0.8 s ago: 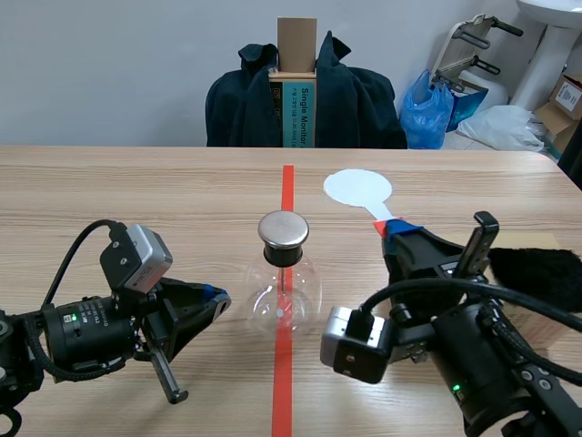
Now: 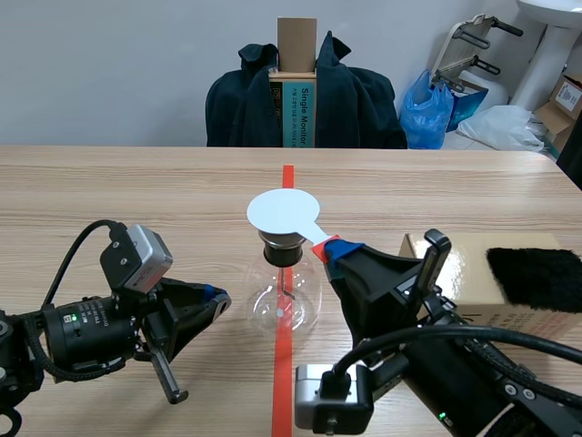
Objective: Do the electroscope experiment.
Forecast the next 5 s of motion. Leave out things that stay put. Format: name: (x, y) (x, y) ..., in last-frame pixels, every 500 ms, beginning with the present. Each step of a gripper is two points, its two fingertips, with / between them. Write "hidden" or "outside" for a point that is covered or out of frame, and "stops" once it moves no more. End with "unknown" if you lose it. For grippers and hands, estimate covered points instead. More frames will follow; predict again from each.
white paddle with red-taped handle: (291, 218) (344, 200) (388, 192) (309, 212) (304, 214) (320, 207) (407, 198) (437, 284) (459, 292) (459, 289) (459, 287)
robot's left gripper: (223, 297)/(223, 297) (223, 297)/(223, 297) (223, 297)/(223, 297) (223, 297)/(223, 297) (223, 297)/(223, 297) (223, 297)/(223, 297) (223, 297)/(223, 297) (195, 333)/(195, 333) (130, 275)/(184, 368) stops
robot's right gripper: (328, 257)/(328, 256) (370, 238)/(370, 237) (409, 229)/(410, 228) (343, 249)/(344, 248) (319, 263)/(320, 261) (347, 244)/(348, 243) (432, 234)/(433, 233) (480, 332)/(481, 331) (484, 348)/(484, 347) (471, 353)/(497, 299) outside

